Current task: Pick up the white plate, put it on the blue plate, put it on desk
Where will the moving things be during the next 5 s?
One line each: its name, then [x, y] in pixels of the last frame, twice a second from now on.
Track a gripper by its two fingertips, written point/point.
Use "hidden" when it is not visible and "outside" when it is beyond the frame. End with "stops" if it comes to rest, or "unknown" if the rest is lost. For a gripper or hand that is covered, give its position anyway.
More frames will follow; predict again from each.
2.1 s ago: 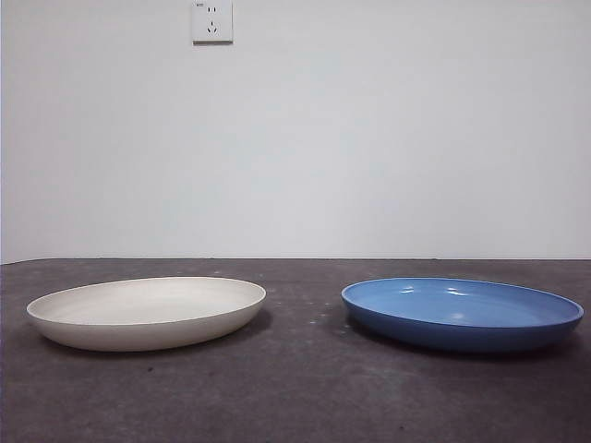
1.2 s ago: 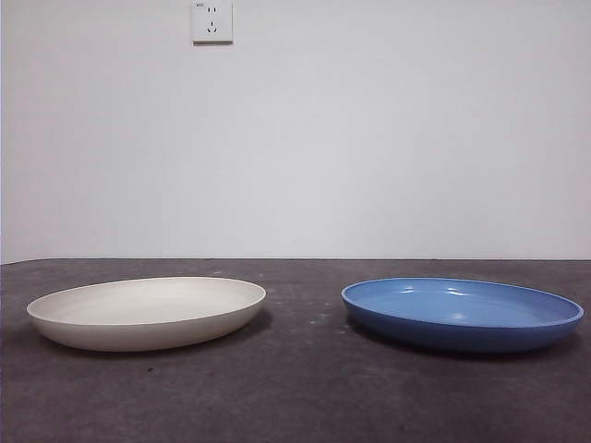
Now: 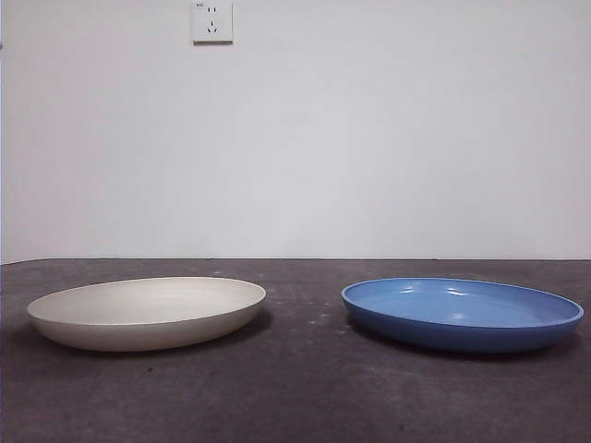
white plate: [146, 314] [146, 314] [146, 314] [146, 314] [146, 314] [146, 314] [146, 314] [149, 311] [205, 269] [300, 205] [392, 228]
left gripper: outside [0, 67]/[43, 40] [8, 140]/[77, 119] [29, 226]/[103, 208] [29, 293]/[99, 282] [33, 313]/[86, 305] [50, 310]/[65, 310] [56, 301]/[64, 303] [111, 252]/[118, 253] [202, 186]/[209, 188] [289, 207]/[296, 209]

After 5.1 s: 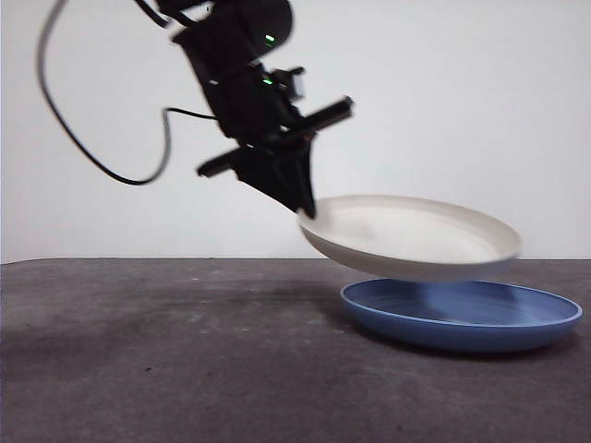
white plate: [410, 238] [451, 287] [459, 299] stops
left gripper: [307, 217]/[313, 218] [343, 263]/[350, 264] [338, 274]/[376, 268] [329, 236]/[386, 222] [287, 123]/[341, 100] outside outside outside outside outside outside
right gripper: outside outside outside outside outside outside outside outside [573, 135]/[589, 146] [543, 229]/[589, 238] [539, 284]/[588, 292]

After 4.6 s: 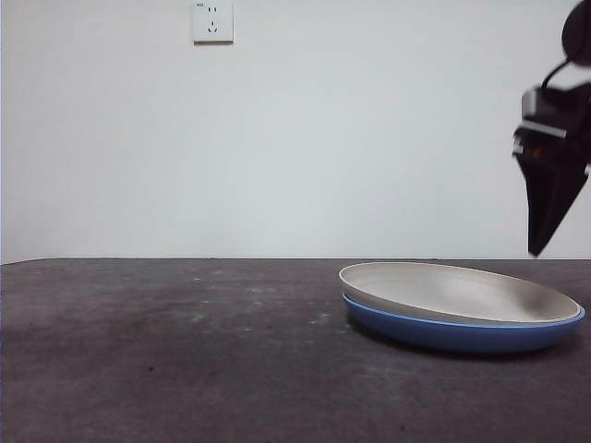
white plate: [459, 299] [459, 299] [459, 299] [460, 297] [451, 267] [408, 213] [317, 212] [286, 262] [290, 289] [291, 293] [291, 293]
blue plate: [462, 315] [462, 315] [462, 315] [465, 313] [457, 283] [411, 227] [319, 228] [288, 279] [293, 305] stops
right gripper: [535, 257]/[589, 266] [540, 292]/[587, 300] [547, 313]/[576, 318] [552, 302]/[562, 304] [542, 264]/[552, 265] [499, 216]/[508, 218] [410, 226]/[418, 229] [380, 272]/[389, 275] [380, 290]/[397, 297] [375, 280]/[406, 294] [385, 220]/[422, 236]

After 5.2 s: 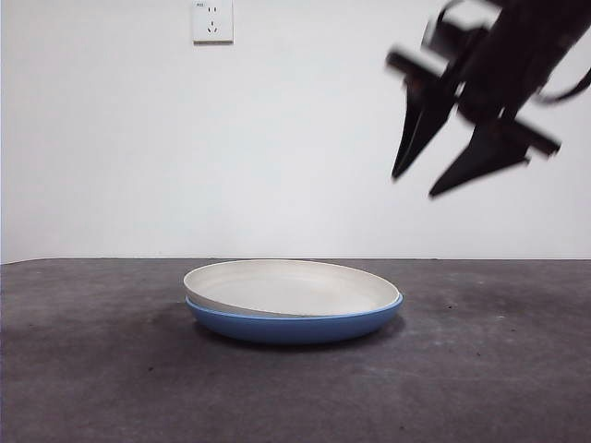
right gripper: [393, 180]/[430, 197] [450, 70]/[488, 100] [528, 11]/[564, 42] [532, 3]/[566, 37] [524, 0]/[556, 18] [518, 0]/[549, 10] stops

